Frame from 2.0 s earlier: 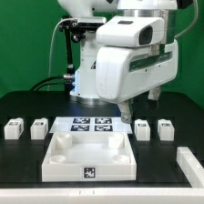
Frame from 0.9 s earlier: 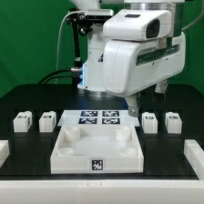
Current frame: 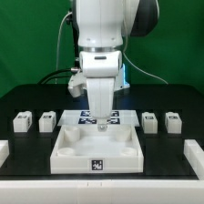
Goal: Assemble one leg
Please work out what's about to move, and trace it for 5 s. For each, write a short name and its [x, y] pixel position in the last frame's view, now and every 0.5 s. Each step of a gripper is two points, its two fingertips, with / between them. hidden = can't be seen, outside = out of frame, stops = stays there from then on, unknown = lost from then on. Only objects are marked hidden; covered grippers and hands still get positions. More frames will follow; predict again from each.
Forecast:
white square tabletop: [97, 148] [97, 148] [96, 149] [96, 149] [117, 155] [147, 161] [150, 162] stops
gripper: [101, 128]/[101, 116] [102, 138]/[102, 127] [102, 135]/[102, 131] [102, 133]/[102, 132] [118, 136]/[118, 135] [148, 144]/[148, 142] [148, 144]/[148, 143] [149, 148]/[147, 140] [150, 150]/[146, 138] [151, 134]/[150, 124] [164, 116]/[177, 108]

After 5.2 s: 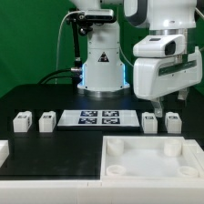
white table leg with tags: [173, 122] [173, 122] [173, 122] [173, 122] [173, 122] [174, 122] [174, 122] [177, 122] [175, 116] [171, 95] [176, 91]
gripper: [163, 116]/[179, 108] [165, 115]/[193, 110] [165, 117]/[194, 114] [162, 113]/[191, 111] [164, 116]/[192, 114] [164, 122]/[191, 121] [167, 124]/[189, 123] [172, 124]/[184, 123] [170, 119]/[182, 119] [165, 90]/[179, 88] [169, 87]/[183, 85]

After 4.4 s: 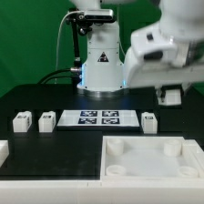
white table leg with tags: [170, 96] [175, 92] [181, 88] [183, 86] [171, 90] [174, 100] [190, 123] [191, 135] [191, 147] [191, 149] [191, 150]
gripper: [164, 97]/[178, 96] [168, 87]/[182, 85] [166, 71]/[183, 70] [176, 74]/[192, 72] [162, 75]/[180, 74] [164, 85]/[183, 84] [179, 107]/[198, 105] [180, 130]/[199, 128] [178, 136]/[196, 134] [181, 137]/[200, 135] [171, 139]/outside

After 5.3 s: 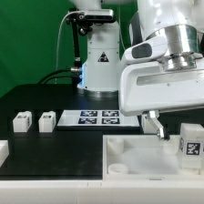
gripper: [169, 139]/outside [169, 139]/outside [173, 133]/outside [174, 138]/outside [171, 144]/outside [181, 141]/[201, 141] [187, 143]/[201, 148] [194, 144]/[201, 150] [179, 139]/outside [172, 145]/outside [174, 150]/[202, 148]

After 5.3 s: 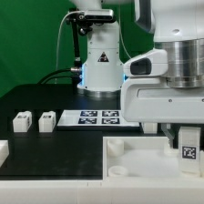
gripper: [180, 149]/[200, 149] [183, 147]/[196, 153] [190, 146]/[201, 155] [177, 144]/outside [172, 147]/outside [173, 150]/outside [183, 146]/[202, 149] [190, 145]/[197, 152] [186, 140]/[202, 155] [175, 142]/outside [170, 150]/outside

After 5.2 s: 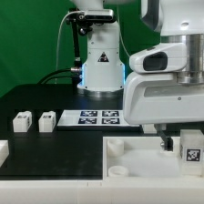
white table leg with tags: [192, 155] [190, 155] [190, 155] [192, 156] [192, 156] [192, 156] [192, 156] [192, 156] [191, 156] [188, 156] [186, 156]
gripper: [174, 150]/outside [180, 148]/[200, 151] [180, 145]/[189, 153] [186, 141]/[191, 155] [176, 142]/outside [173, 146]/outside [176, 148]/outside [185, 146]/[202, 151] [191, 146]/[195, 154] [190, 145]/[188, 153] [195, 142]/[193, 158]

